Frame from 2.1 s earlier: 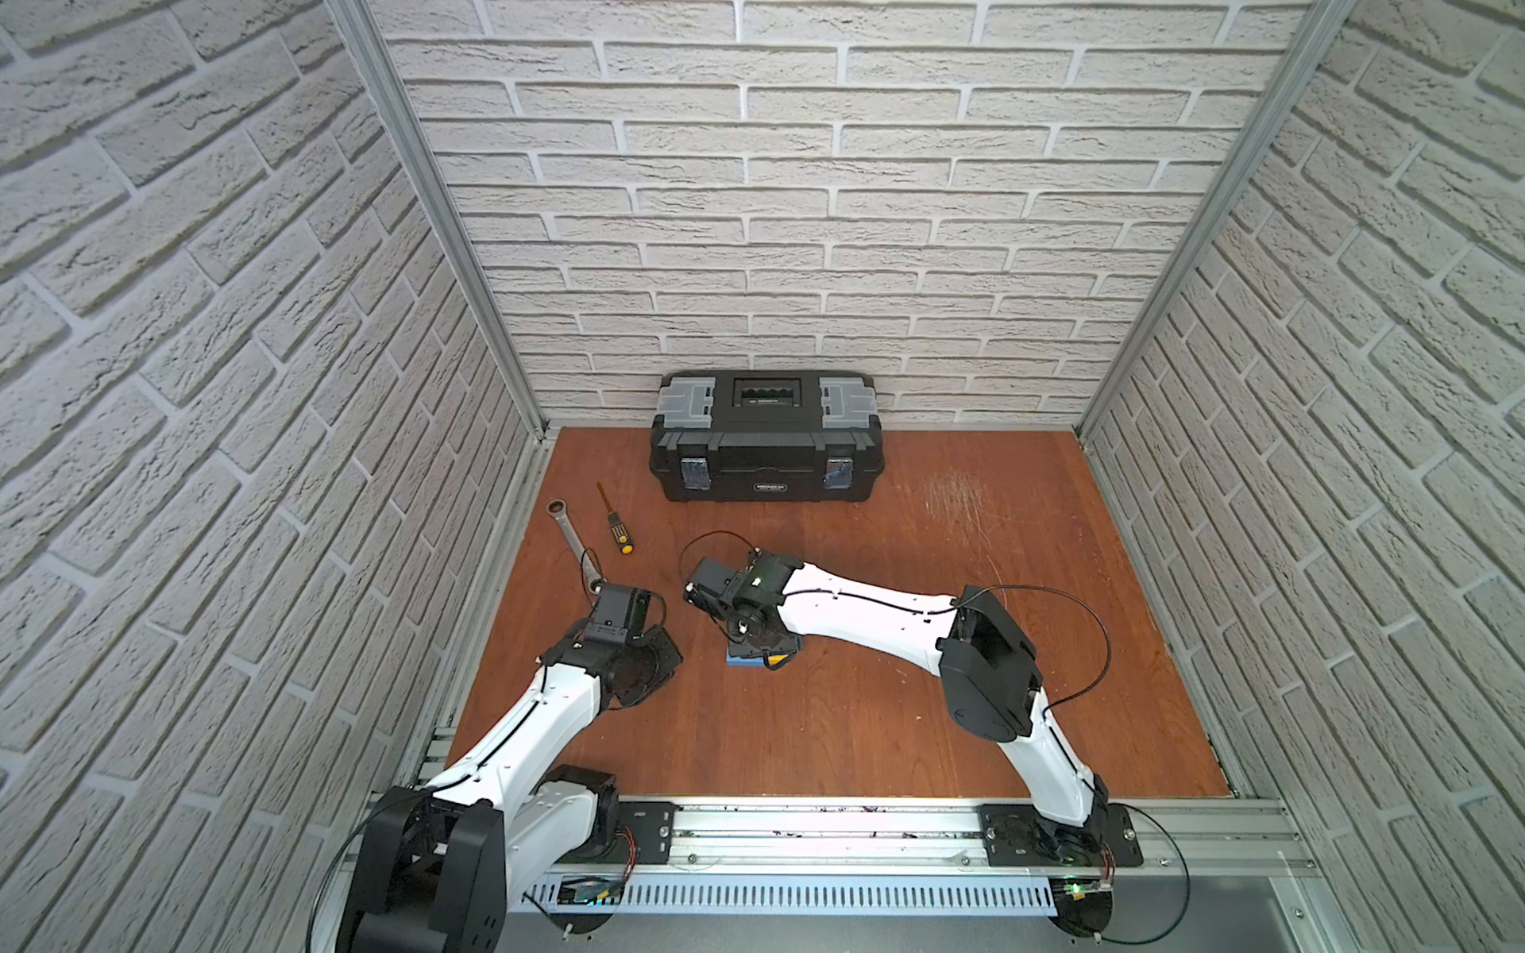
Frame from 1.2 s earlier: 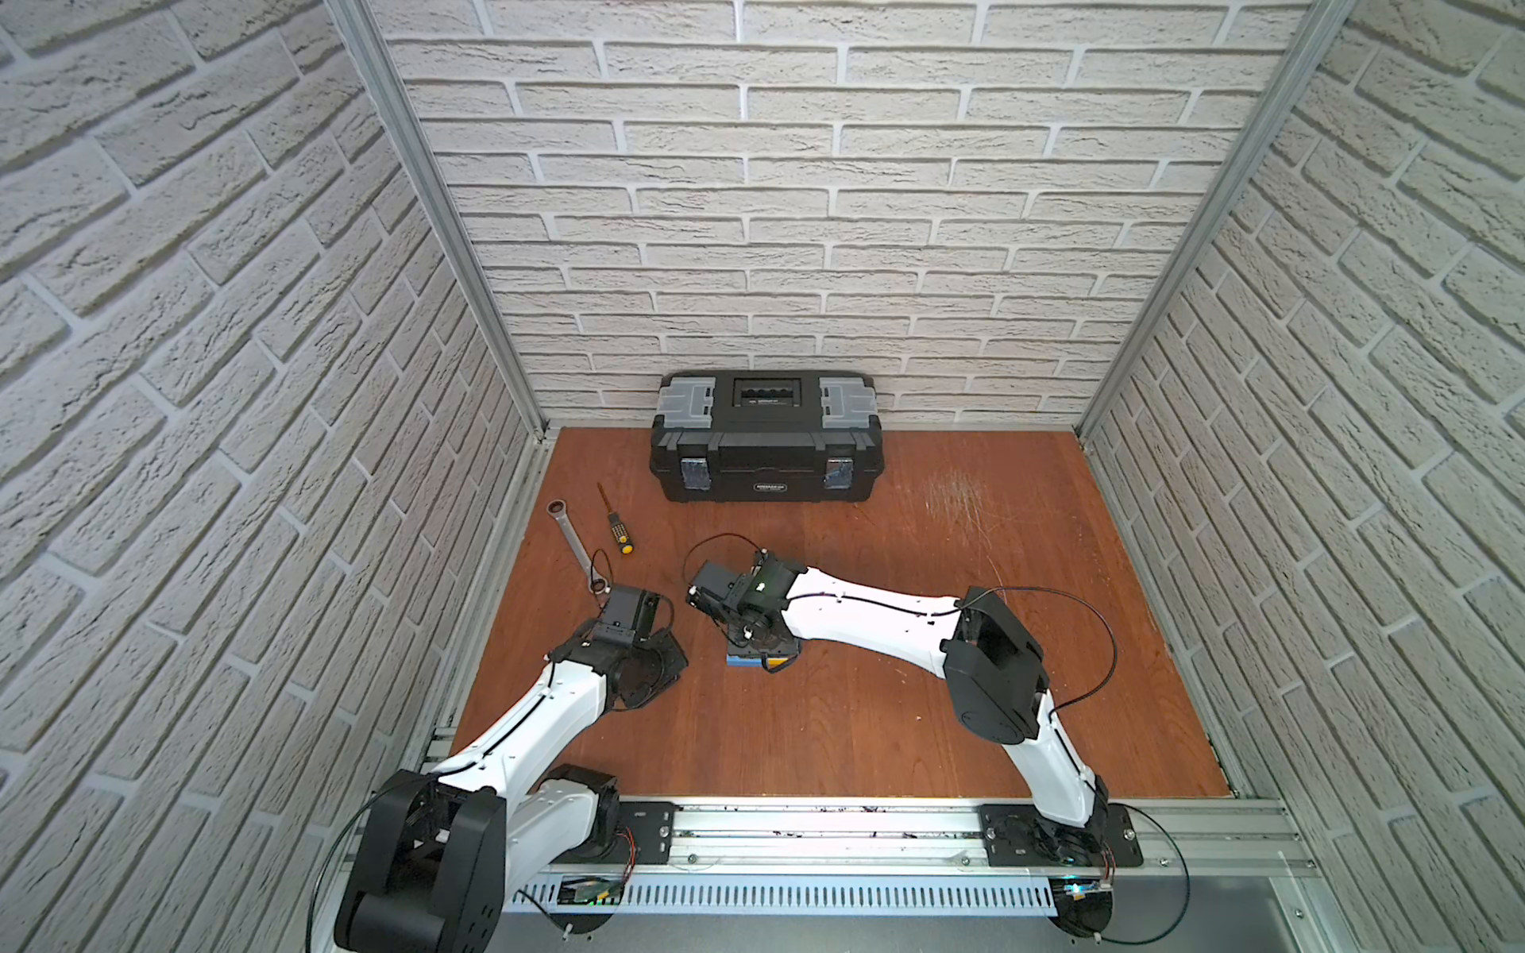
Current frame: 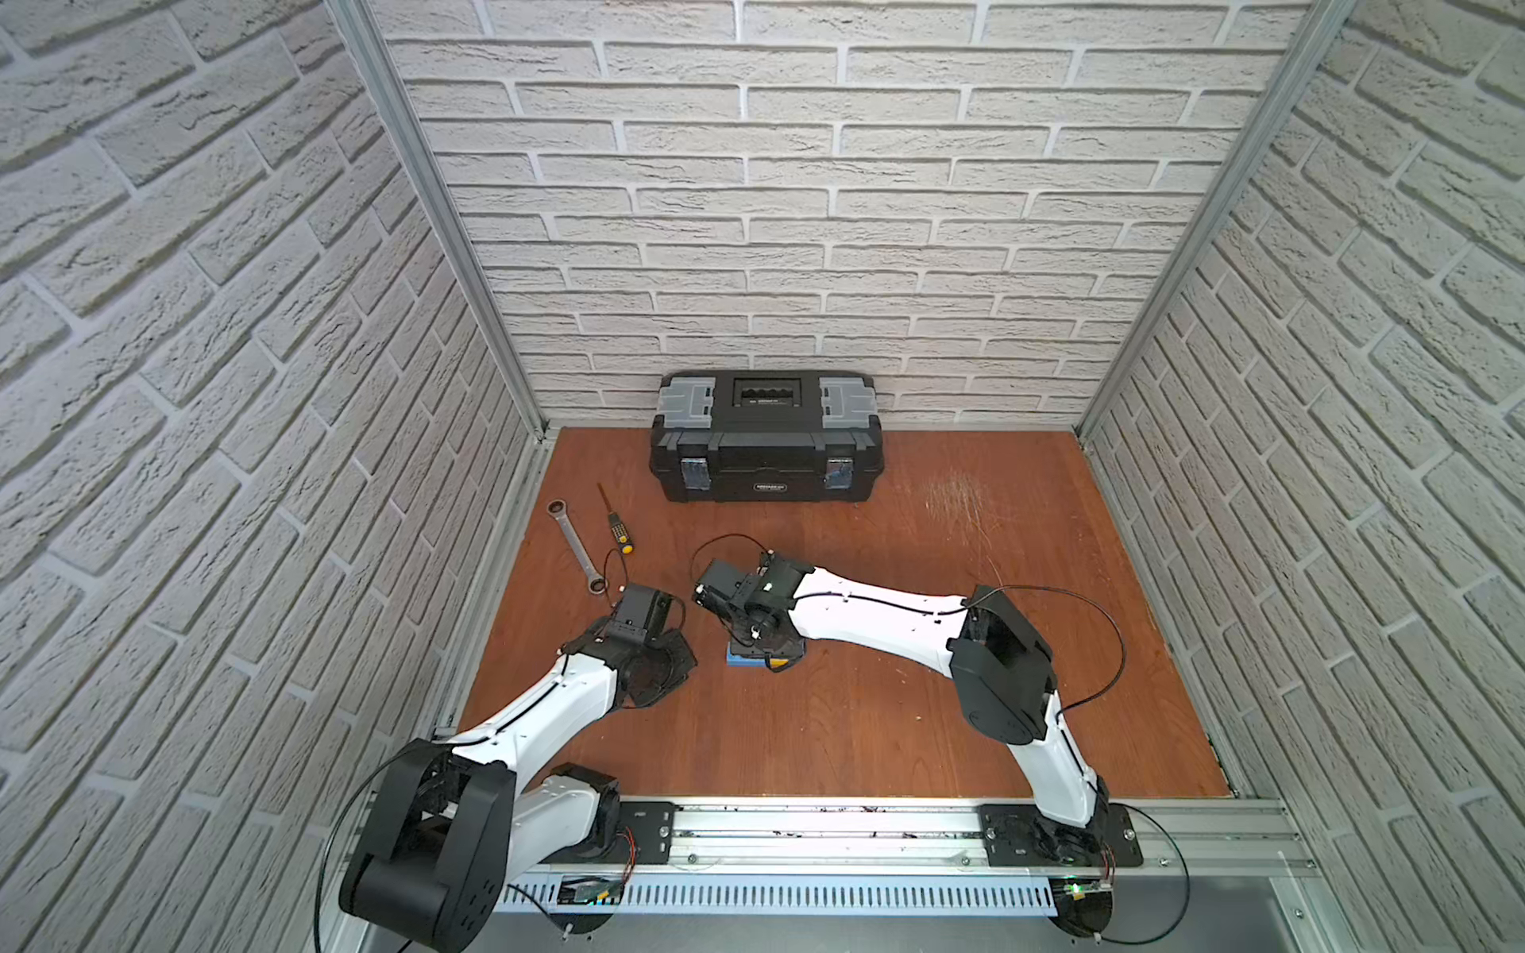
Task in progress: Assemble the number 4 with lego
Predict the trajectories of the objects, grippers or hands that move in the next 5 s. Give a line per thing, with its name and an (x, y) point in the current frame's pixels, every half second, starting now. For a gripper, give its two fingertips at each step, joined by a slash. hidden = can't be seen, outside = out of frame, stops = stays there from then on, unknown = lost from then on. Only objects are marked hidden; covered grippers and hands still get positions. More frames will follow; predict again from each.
left gripper: (689, 669)/(674, 650) (691, 669)/(677, 650) (692, 669)/(677, 650) (693, 667)/(679, 648) (696, 667)/(681, 648) (704, 668)/(691, 648) (723, 669)/(711, 647) (739, 667)/(727, 646) (729, 667)/(717, 646) (719, 667)/(707, 646) (689, 664)/(675, 643)
right gripper: (753, 648)/(782, 646) (755, 650)/(784, 648) (755, 650)/(784, 648) (755, 651)/(784, 649) (756, 653)/(785, 650) (758, 653)/(788, 648) (788, 646)/(821, 641) (872, 624)/(903, 622) (866, 620)/(895, 616) (859, 615)/(887, 611) (803, 637)/(829, 630)

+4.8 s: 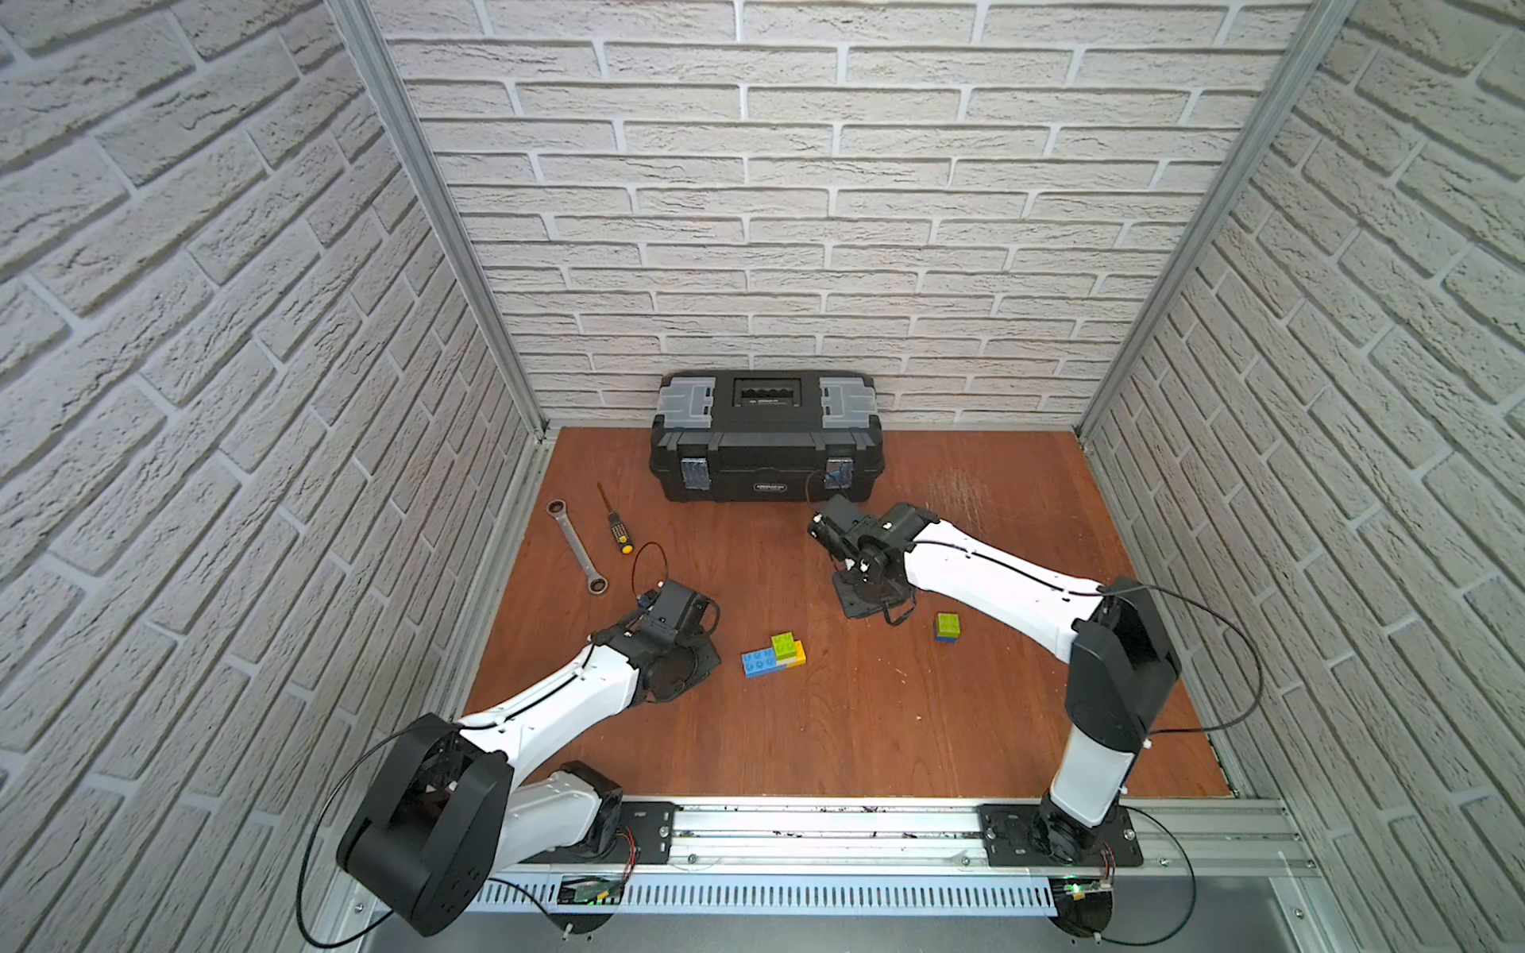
left gripper: (712, 667)/(701, 646) (663, 662)/(646, 642) (665, 672)/(648, 653) (667, 672)/(651, 653) (668, 672)/(651, 653) (670, 672)/(653, 653) (679, 675)/(663, 655) (703, 684)/(690, 663) (729, 682)/(718, 661) (745, 664)/(737, 642) (751, 655)/(745, 633)
right gripper: (855, 612)/(882, 608) (741, 665)/(767, 656) (739, 669)/(765, 660) (739, 667)/(765, 657) (739, 664)/(765, 654) (739, 662)/(765, 653) (739, 663)/(765, 654) (737, 657)/(768, 648) (799, 634)/(837, 628) (916, 619)/(952, 619) (929, 629)/(959, 628)

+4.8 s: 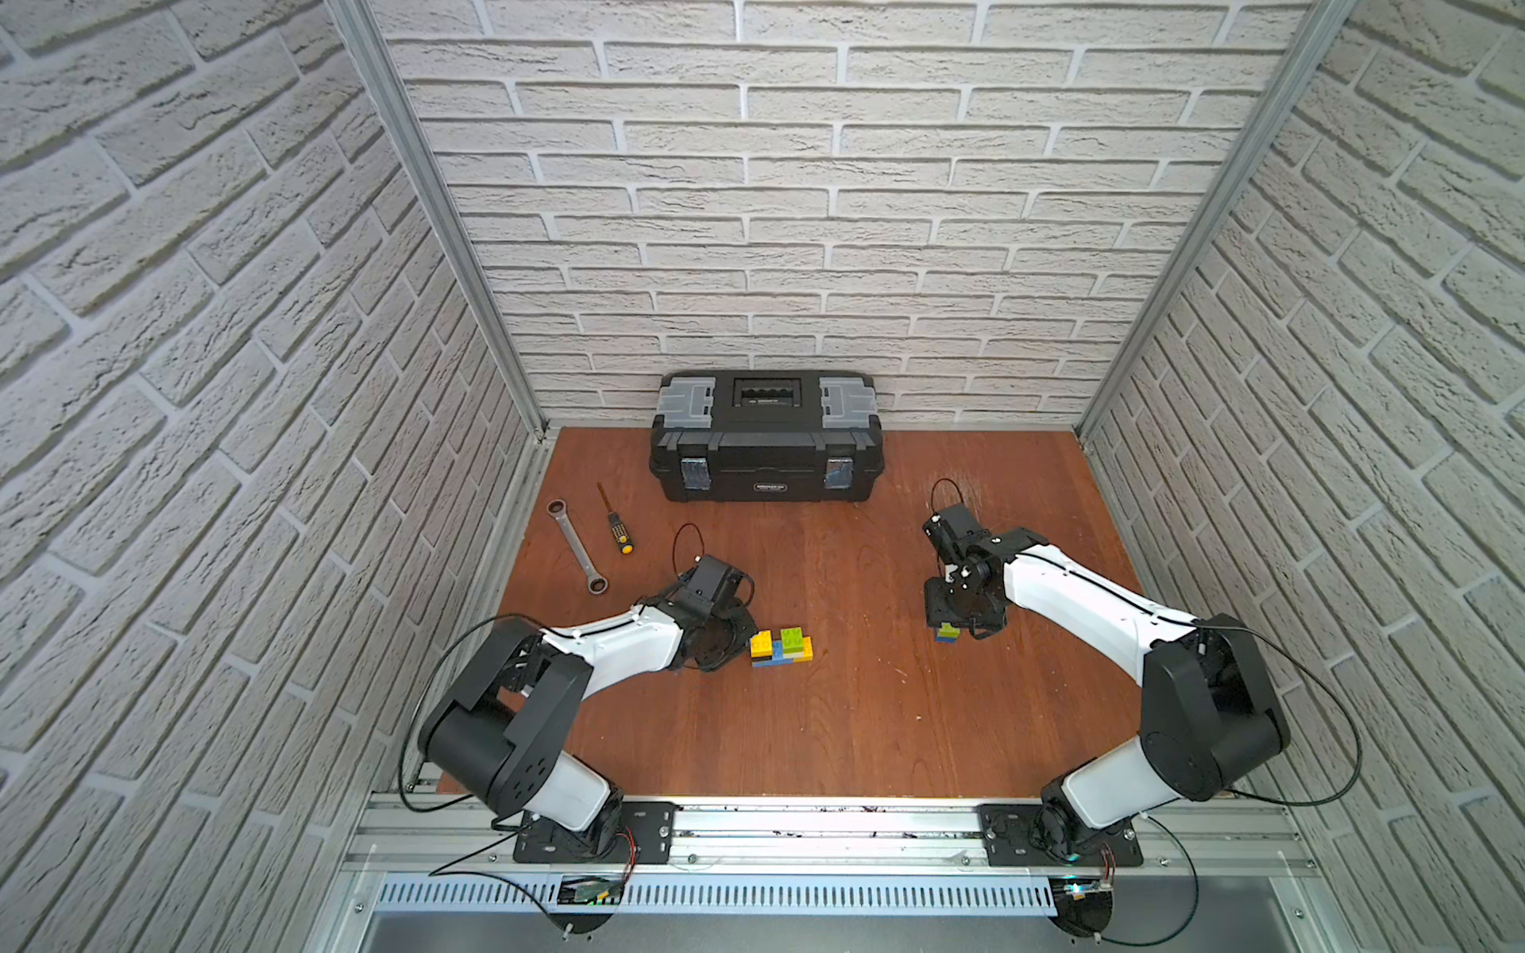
yellow and black lego stack: (760, 646) (763, 641) (768, 636) (776, 630) (787, 621) (789, 619) (789, 619) (789, 619) hidden hidden hidden
green and dark blue lego stack: (946, 629) (937, 632) (932, 634) hidden hidden hidden hidden (865, 650) stops
left gripper: (753, 648)/(748, 627) (747, 668)/(737, 647) (751, 665)/(739, 644) (767, 634)/(757, 615) (761, 619)/(750, 599) (737, 630)/(725, 609) (722, 647)/(710, 626) (717, 646)/(705, 625) stops
right gripper: (932, 627)/(963, 627) (922, 633)/(952, 631) (892, 645)/(920, 641) (842, 663)/(870, 656) (842, 663)/(871, 656) (839, 660)/(870, 655) (839, 656)/(874, 654) (814, 655)/(848, 645) (788, 657)/(823, 642) stops

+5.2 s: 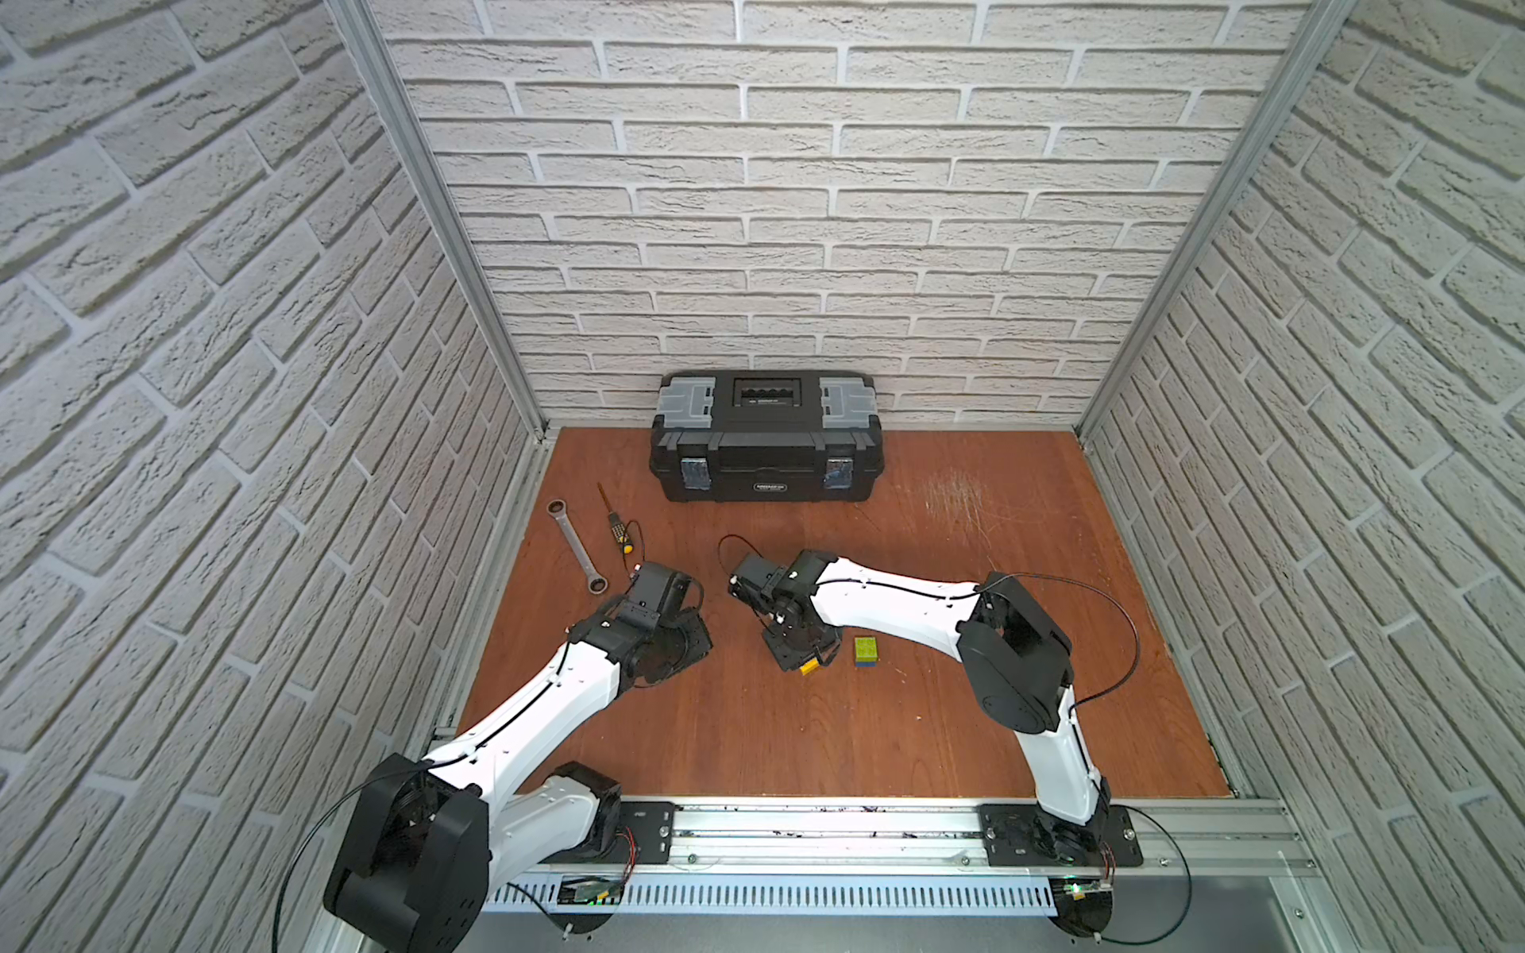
light blue, yellow and green lego assembly: (801, 643) (853, 617) (868, 632) (870, 639) (867, 639) (867, 639) (867, 639) (856, 634) (800, 647) stops
green and dark blue lego stack: (865, 650) (865, 650) (865, 650) (865, 650) (865, 650) (865, 650) (865, 650) hidden (786, 679) (788, 673) (795, 670)
left gripper: (708, 648)/(696, 627) (741, 658)/(732, 636) (758, 656)/(750, 634) (762, 655)/(755, 634) (762, 655)/(755, 634) (760, 655)/(753, 634) (742, 646)/(733, 625) (723, 641)/(712, 620) (709, 623)/(697, 602) stops
right gripper: (784, 658)/(815, 643) (839, 634)/(870, 624) (854, 643)/(885, 637) (855, 648)/(886, 643) (853, 646)/(884, 641) (851, 646)/(882, 641) (851, 646)/(882, 641) (842, 641)/(873, 632) (788, 654)/(817, 647) (788, 647)/(817, 648) (799, 638)/(827, 651)

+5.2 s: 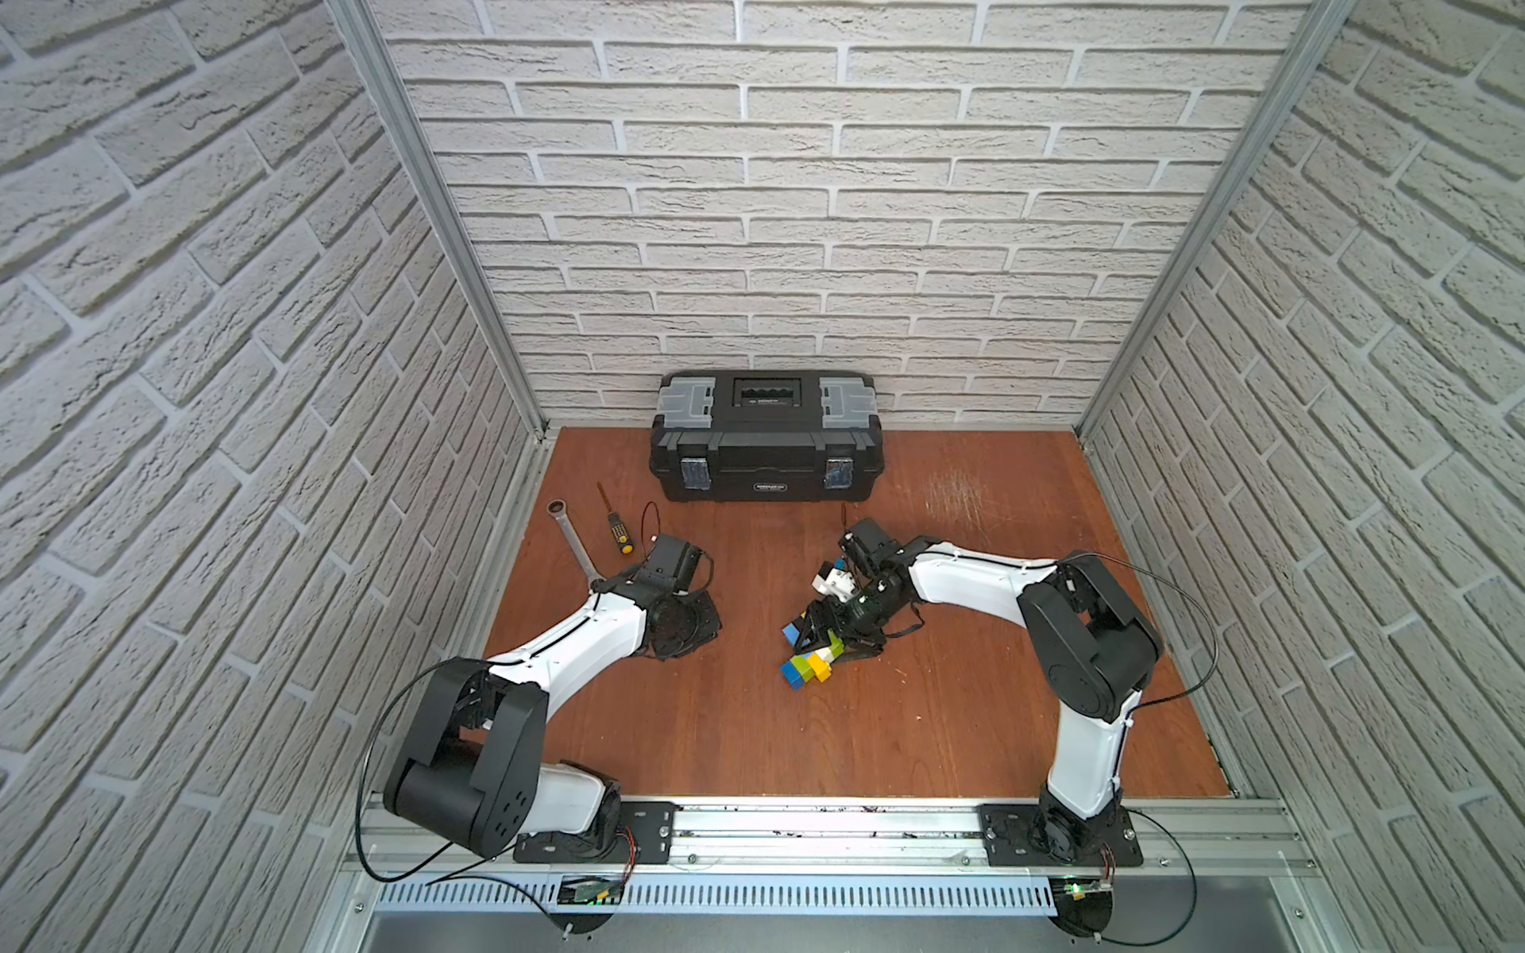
green and dark blue lego stack: (798, 669) (798, 672) (800, 672) (816, 669) (832, 667) stops
left gripper: (717, 634)/(705, 612) (741, 609)/(732, 589) (769, 602)/(762, 581) (780, 617)/(774, 596) (787, 632)/(782, 611) (799, 636)/(792, 617) (806, 644)/(805, 626) (733, 609)/(729, 591) (613, 545)/(595, 534) (623, 561)/(598, 558) (632, 558)/(603, 558)
right gripper: (803, 634)/(832, 653) (822, 668)/(843, 664) (820, 682)/(839, 666) (833, 671)/(844, 648) (853, 658)/(853, 628) (906, 638)/(904, 603) (948, 629)/(948, 594) (990, 637)/(991, 603) (1034, 629)/(1038, 598) (983, 600)/(984, 567) (966, 596)/(966, 562)

